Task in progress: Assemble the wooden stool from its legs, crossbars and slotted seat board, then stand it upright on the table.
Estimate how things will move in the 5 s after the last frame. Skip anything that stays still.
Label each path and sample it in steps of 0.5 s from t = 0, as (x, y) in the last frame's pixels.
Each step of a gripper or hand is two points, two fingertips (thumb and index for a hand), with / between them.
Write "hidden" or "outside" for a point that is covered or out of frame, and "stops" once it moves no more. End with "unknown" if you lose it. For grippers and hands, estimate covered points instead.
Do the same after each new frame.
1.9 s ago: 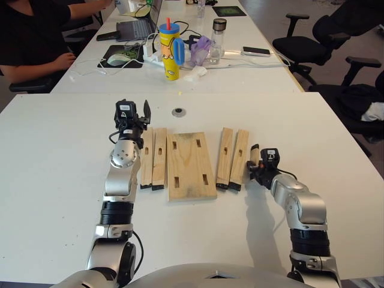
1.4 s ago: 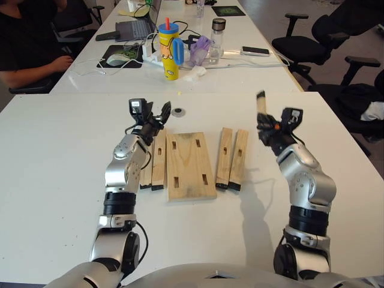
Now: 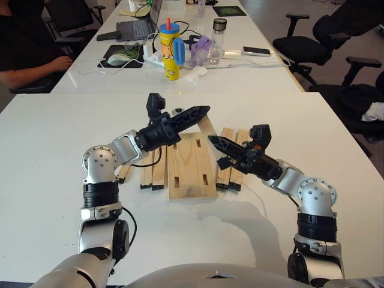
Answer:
short wooden crossbar with black ends: (211, 137) (189, 129) (167, 120) (150, 115) (148, 124) (146, 134) (145, 140) stops
slotted wooden leg: (147, 157) (147, 157) (147, 157) (147, 157) (146, 157) (146, 157) (145, 157) (142, 157) (139, 156) stops
slotted wooden leg: (160, 158) (160, 158) (160, 158) (160, 158) (159, 158) (159, 158) (157, 158) (152, 157) (149, 156) stops
left gripper: (207, 108)/(210, 107) (180, 103)/(184, 103) (152, 99)/(157, 99) (130, 97)/(136, 97) (131, 107)/(137, 107) (132, 117)/(138, 118) (135, 123)/(140, 123) (142, 122)/(146, 123) (141, 114)/(148, 116) (128, 96)/(143, 98) (136, 69)/(143, 70)
right gripper: (211, 137)/(208, 137) (221, 139)/(218, 138) (231, 140)/(228, 139) (239, 141)/(236, 140) (240, 139)/(237, 138) (240, 137)/(237, 137) (239, 137)/(236, 137) (236, 140)/(233, 139) (232, 141)/(229, 141) (226, 143)/(223, 142) (223, 141)/(220, 141)
human hand on the left: (69, 58)/(73, 61) (69, 61)/(72, 64) (69, 64)/(71, 68) (68, 67)/(70, 71) (66, 69)/(67, 73) (63, 72)/(65, 75) (61, 74)/(63, 77) (61, 75)/(62, 78) (61, 75)/(62, 79) (62, 74)/(64, 77) (64, 72)/(65, 75)
human hand on the right: outside outside outside (109, 5)/(111, 2) (112, 14)/(116, 11) (115, 22)/(120, 19) (117, 28)/(123, 25) stops

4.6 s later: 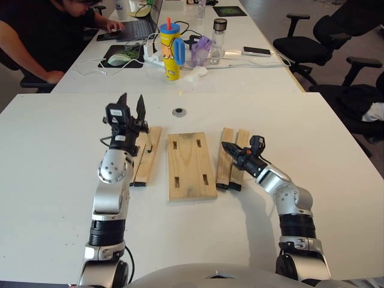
short wooden crossbar with black ends: (146, 137) (146, 137) (146, 137) (146, 137) (144, 138) (147, 138) (145, 138) (145, 126) (147, 111) (165, 81) (187, 71)
short wooden crossbar with black ends: hidden (122, 164) hidden hidden hidden (122, 164) hidden hidden hidden hidden (112, 161)
slotted wooden leg: (138, 156) (136, 156) (136, 156) (136, 156) (136, 156) (135, 156) (135, 156) (133, 156) (131, 155) stops
slotted wooden leg: (148, 156) (148, 156) (148, 156) (148, 156) (147, 156) (148, 156) (148, 156) (150, 145) (153, 131) (179, 108) (211, 102)
left gripper: (126, 92)/(142, 94) (138, 64)/(143, 64) (140, 77)/(145, 77) (143, 89)/(147, 90) (137, 96)/(141, 96) (117, 100)/(129, 101) (128, 129)/(145, 131) (135, 122)/(149, 123) (139, 105)/(149, 105) (161, 71)/(167, 71) (184, 58)/(188, 58)
right gripper: (224, 143)/(221, 142) (223, 141)/(220, 140) (221, 141)/(218, 140) (219, 141)/(216, 140) (217, 141)/(214, 141) (217, 143)/(214, 142) (219, 138)/(216, 138) (221, 137)/(217, 136) (223, 135)/(219, 135) (235, 121)/(229, 123) (249, 100)/(238, 111)
human hand on the right: (118, 30)/(124, 28) (119, 28)/(125, 26) (116, 29)/(121, 26) (112, 30)/(118, 27) (108, 31)/(114, 29) (114, 27)/(120, 25) (117, 28)/(123, 26) (117, 29)/(123, 26) (117, 28)/(122, 26) (116, 27)/(120, 26) (115, 26)/(120, 25)

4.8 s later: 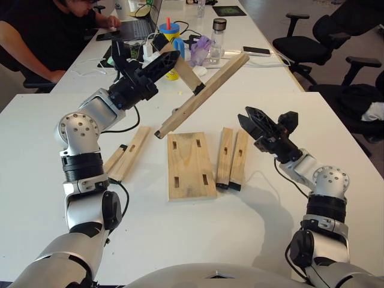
short wooden crossbar with black ends: (179, 65) (199, 80) (203, 88) (204, 99) (233, 112) (242, 100) (213, 124) (197, 139) (190, 146) (187, 156) (189, 155)
slotted wooden leg: (203, 95) (223, 111) (226, 117) (227, 126) (259, 133) (268, 117) (242, 135) (227, 145) (223, 145) (221, 151) (221, 151)
left gripper: (176, 52)/(180, 52) (196, 67)/(199, 67) (200, 74)/(203, 74) (186, 63)/(192, 63) (168, 108)/(175, 117) (200, 176)/(204, 197) (194, 178)/(195, 197) (191, 177)/(191, 196) (193, 177)/(192, 196) (194, 178)/(194, 196) (194, 178)/(195, 196)
right gripper: (246, 107)/(238, 115) (253, 88)/(239, 104) (253, 90)/(243, 97) (251, 98)/(243, 103) (280, 107)/(274, 110) (287, 95)/(283, 96) (252, 115)/(251, 111) (232, 128)/(231, 120) (223, 135)/(221, 122) (219, 148)/(217, 131) (220, 147)/(218, 131)
human hand on the left: (64, 72)/(65, 76) (64, 72)/(65, 76) (64, 72)/(65, 76) (64, 72)/(65, 76) (64, 72)/(65, 75) (63, 72)/(64, 76) (63, 72)/(64, 76) (63, 73)/(64, 76) (66, 73)/(67, 77) (71, 76)/(72, 80) (73, 77)/(73, 81)
human hand on the right: (115, 26)/(119, 25) (115, 26)/(120, 25) (115, 26)/(121, 26) (115, 26)/(120, 26) (115, 27)/(121, 26) (114, 27)/(120, 27) (115, 28)/(120, 27) (115, 28)/(121, 27) (118, 31)/(124, 29) (122, 36)/(128, 34) (123, 38)/(129, 36)

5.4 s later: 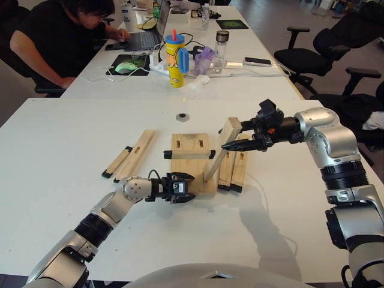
short wooden crossbar with black ends: (190, 154) (193, 158) (195, 154) (189, 148) (182, 142) (177, 138) (179, 139) (180, 139) (181, 140) stops
slotted wooden leg: (221, 151) (224, 154) (226, 148) (219, 141) (211, 134) (206, 128) (207, 129) (209, 131) (209, 131) (210, 131) (212, 130)
slotted wooden leg: (227, 161) (227, 161) (228, 161) (227, 161) (225, 160) (224, 160) (225, 160) (225, 160) (222, 160) (227, 138) (239, 102)
slotted wooden seat board: (192, 164) (194, 164) (196, 159) (188, 155) (181, 150) (175, 146) (177, 147) (178, 147) stops
left gripper: (195, 178)/(196, 196) (197, 177)/(198, 196) (200, 173)/(203, 191) (195, 169)/(198, 186) (190, 164)/(194, 181) (186, 161)/(190, 177) (187, 162)/(192, 178) (189, 163)/(193, 179) (189, 163)/(194, 179) (192, 160)/(198, 177) (198, 154)/(206, 174)
right gripper: (221, 146)/(218, 131) (224, 154)/(222, 137) (209, 155)/(210, 137) (206, 122)/(209, 110) (204, 90)/(207, 84) (203, 72)/(208, 70) (209, 109)/(219, 107) (214, 147)/(229, 144) (216, 165)/(230, 162) (223, 147)/(235, 145) (236, 116)/(247, 115)
human hand on the right: (124, 40)/(130, 38) (125, 40)/(130, 38) (124, 39)/(130, 38) (123, 39)/(129, 38) (121, 39)/(127, 38) (120, 40)/(126, 38) (121, 39)/(127, 38) (122, 39)/(127, 37) (122, 39)/(128, 37) (121, 37)/(127, 35) (120, 33)/(125, 31)

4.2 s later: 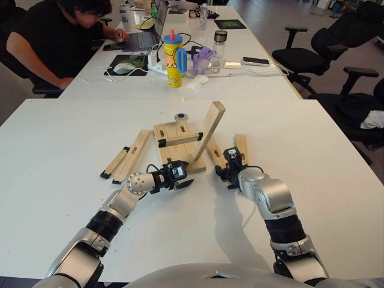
short wooden crossbar with black ends: (181, 140) (182, 139) (184, 139) (185, 139) (185, 139) (185, 139) (185, 139) (185, 139) (185, 139) (185, 139) (195, 134)
slotted wooden leg: (209, 131) (211, 131) (213, 130) (215, 129) (215, 129) (215, 129) (215, 129) (215, 129) (215, 129) (215, 129) (220, 121)
slotted wooden leg: (220, 160) (232, 124) (243, 87) (255, 51) (227, 129) (219, 147) (217, 156) (216, 161) (185, 158) (136, 148) (130, 139)
left gripper: (189, 163)/(194, 179) (194, 157)/(201, 176) (200, 152)/(209, 172) (205, 146)/(216, 169) (193, 116)/(197, 132) (196, 116)/(199, 125) (200, 124)/(202, 130) (196, 131)/(198, 136) (167, 133)/(170, 138) (123, 129)/(126, 134) (119, 122)/(123, 128)
right gripper: (216, 166)/(228, 163) (228, 135)/(240, 133) (240, 103)/(252, 102) (253, 71)/(264, 72) (236, 151)/(241, 136) (230, 166)/(232, 149) (228, 174)/(229, 156) (228, 172)/(225, 157) (215, 176)/(214, 163) (192, 185)/(201, 173) (200, 172)/(212, 162)
human hand on the left: (71, 79)/(72, 82) (69, 76)/(70, 80) (67, 74)/(67, 77) (64, 71)/(65, 75) stops
human hand on the right: (122, 39)/(128, 37) (121, 35)/(126, 34) (119, 32)/(124, 30) (118, 28)/(122, 26) (118, 28)/(123, 26) (106, 35)/(119, 31) (108, 34)/(121, 29) (114, 30)/(122, 27) (117, 28)/(122, 27) (118, 28)/(123, 27) (115, 28)/(120, 27)

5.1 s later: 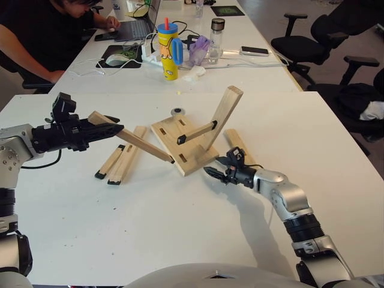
short wooden crossbar with black ends: (197, 133) (199, 132) (202, 132) (206, 133) (210, 134) (213, 134) (213, 134) (214, 134) (214, 134) (211, 132) (208, 130)
slotted wooden leg: (221, 119) (223, 119) (227, 119) (232, 120) (236, 120) (238, 122) (240, 122) (241, 122) (242, 122) (239, 122) (236, 122)
slotted wooden leg: (131, 137) (144, 134) (156, 136) (168, 138) (179, 140) (189, 138) (191, 138) (191, 137) (191, 137) (186, 133) (181, 129)
slotted wooden seat board: (184, 144) (186, 144) (190, 144) (195, 144) (199, 144) (202, 145) (202, 145) (203, 144) (203, 144) (202, 142) (201, 140)
left gripper: (120, 120)/(124, 127) (134, 117)/(140, 125) (149, 118)/(155, 127) (164, 121)/(171, 131) (179, 124)/(186, 135) (190, 123)/(199, 133) (193, 122)/(202, 132) (193, 121)/(202, 132) (194, 120)/(202, 131) (190, 116)/(195, 128) (185, 112)/(189, 125)
right gripper: (203, 168)/(215, 158) (197, 162)/(208, 154) (196, 161)/(207, 153) (197, 160)/(208, 153) (197, 160)/(208, 152) (194, 164)/(205, 157) (198, 151)/(206, 145) (203, 132)/(209, 128) (209, 114)/(212, 112) (205, 131)/(208, 130) (201, 148)/(205, 147)
human hand on the left: (62, 72)/(62, 76) (63, 72)/(63, 76) (65, 72)/(66, 76) (68, 73)/(69, 76) (71, 73)/(71, 77) (75, 77)/(75, 80) (75, 77)/(75, 80) (74, 76)/(74, 79) (73, 75)/(73, 79) (70, 73)/(71, 77) (68, 72)/(68, 76)
human hand on the right: (114, 28)/(119, 26) (116, 27)/(122, 24) (118, 28)/(124, 26) (120, 29)/(126, 28) (122, 31)/(127, 30) (125, 37)/(130, 36) (125, 38)/(130, 36) (124, 36)/(130, 35) (124, 35)/(129, 34) (122, 33)/(127, 31) (120, 30)/(125, 29)

